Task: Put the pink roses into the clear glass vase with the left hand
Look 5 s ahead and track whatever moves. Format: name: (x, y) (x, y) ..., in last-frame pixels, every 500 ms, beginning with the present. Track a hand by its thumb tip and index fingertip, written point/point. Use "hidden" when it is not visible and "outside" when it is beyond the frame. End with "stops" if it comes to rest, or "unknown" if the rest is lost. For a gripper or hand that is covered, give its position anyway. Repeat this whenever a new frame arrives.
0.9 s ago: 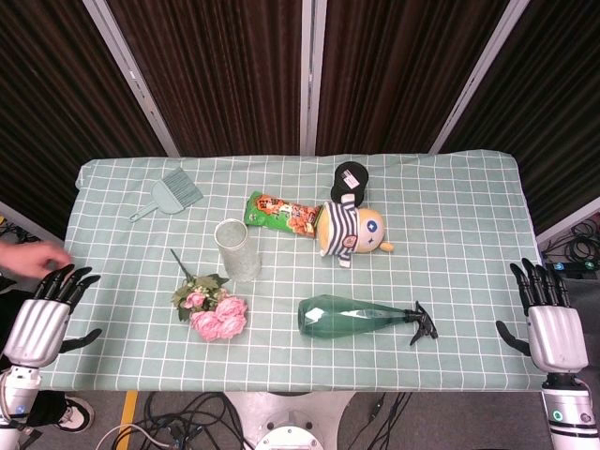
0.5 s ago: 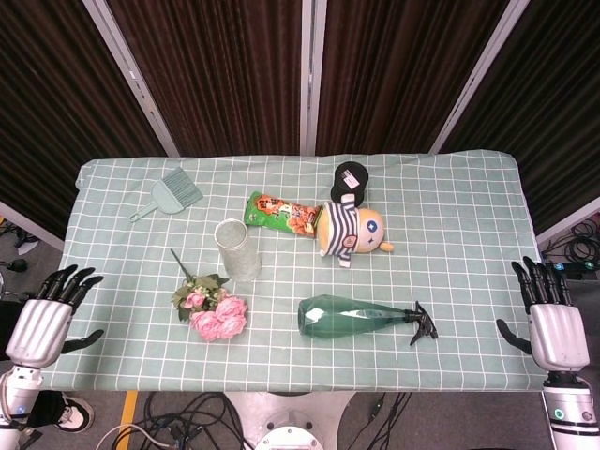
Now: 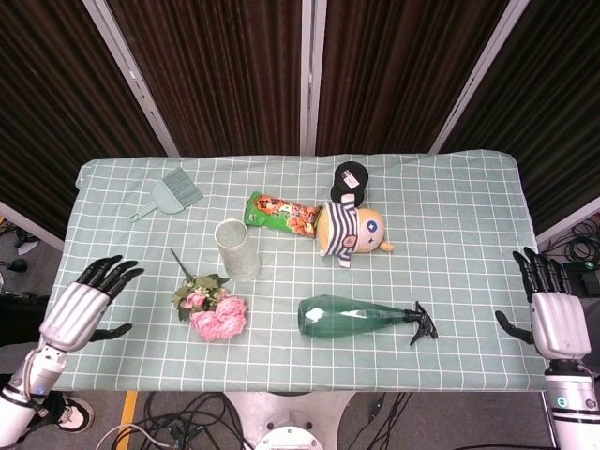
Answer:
pink rose bouquet: (211, 306) (211, 306) (211, 306) (211, 306) (211, 306) (208, 307) (198, 310) (188, 313) (169, 296) (142, 253) (135, 202)
left robot hand: (131, 326)/(143, 270) (169, 337)/(197, 282) (181, 333)/(217, 284) (193, 337)/(233, 290) (204, 341)/(244, 297) (208, 342)/(243, 305) (206, 338)/(232, 309) (202, 332)/(227, 307) (187, 315)/(210, 289) (157, 270)/(178, 240) (141, 211)/(151, 175)

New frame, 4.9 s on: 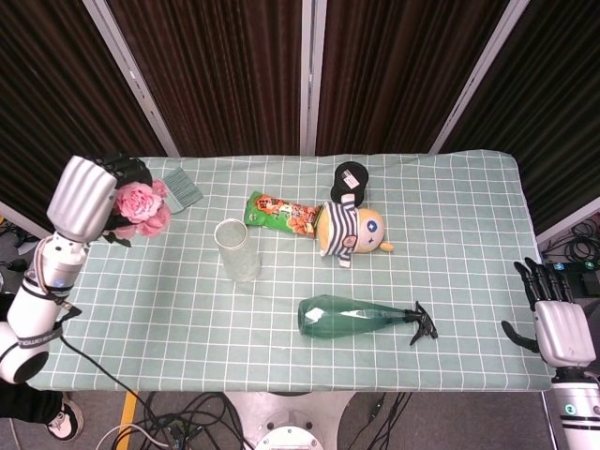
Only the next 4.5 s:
pink rose bouquet: (129, 206) (158, 184) (166, 167) (183, 169) (203, 192) (224, 207) (238, 210) stops
left robot hand: (132, 221)/(150, 184) (175, 170)/(156, 139) (177, 130)/(150, 105) (189, 127)/(164, 107) (211, 156)/(188, 137) (226, 188)/(210, 148) (202, 192)/(181, 131) (149, 219)/(123, 157) (107, 279)/(88, 222) (93, 320)/(86, 265)
right robot hand: (502, 323)/(516, 262) (502, 322)/(516, 262) (502, 322)/(515, 262) (502, 322)/(515, 263) (501, 323)/(514, 265) (501, 323)/(513, 266) (504, 322)/(517, 265) (510, 320)/(527, 262) (512, 321)/(529, 263) (507, 325)/(520, 269)

